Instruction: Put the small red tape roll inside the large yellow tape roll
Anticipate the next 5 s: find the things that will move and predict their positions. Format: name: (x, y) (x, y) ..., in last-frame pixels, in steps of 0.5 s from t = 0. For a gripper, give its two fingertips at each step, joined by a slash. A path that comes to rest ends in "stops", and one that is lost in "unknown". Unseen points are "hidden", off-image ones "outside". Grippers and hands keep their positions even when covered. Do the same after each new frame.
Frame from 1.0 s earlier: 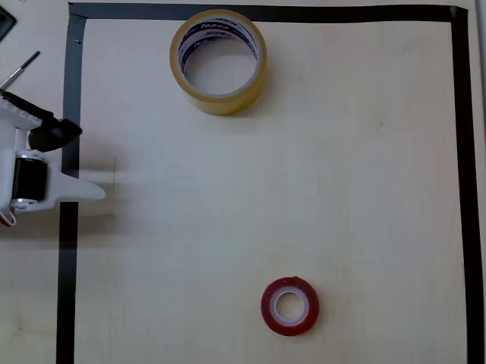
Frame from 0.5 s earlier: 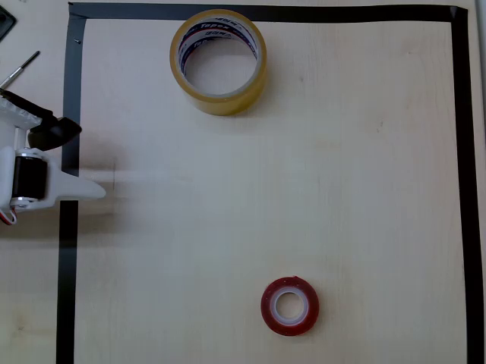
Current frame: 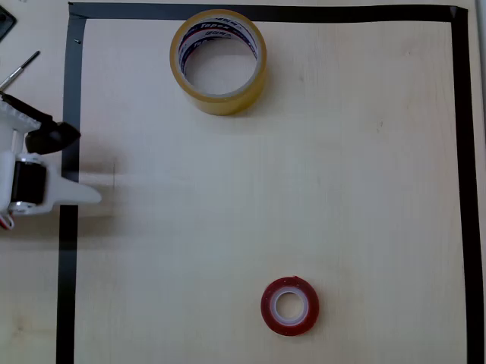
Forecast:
small red tape roll: (290, 306) (290, 306) (290, 306) (290, 306) (290, 306) (291, 304) (283, 287) (243, 203) (201, 96) (202, 73) (203, 50)
large yellow tape roll: (219, 62) (219, 62) (219, 62) (219, 62) (219, 62) (219, 62) (219, 62) (219, 62) (222, 61) (229, 57) (236, 54)
gripper: (100, 201)/(100, 201) (123, 209)/(123, 209) (196, 218)/(196, 218) (240, 261)/(240, 262) (253, 267)/(275, 277) (265, 289)/(289, 301) (264, 285)/(272, 289) (219, 214)/(227, 216) (141, 85)/(148, 81) (158, 73)/(165, 70) (173, 73)/(181, 69)

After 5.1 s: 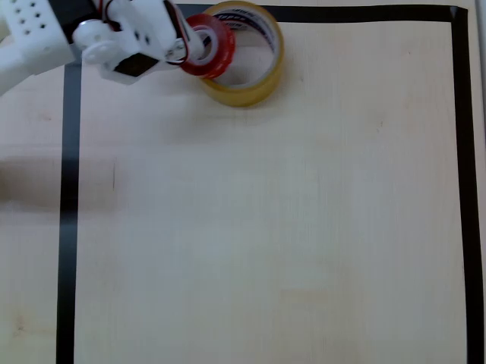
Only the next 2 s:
small red tape roll: (204, 45) (215, 49) (227, 53) (236, 55) (238, 55)
gripper: (181, 68)/(188, 65) (180, 74)/(188, 70) (191, 51)/(199, 47) (193, 54)/(208, 45) (148, 78)/(148, 78)

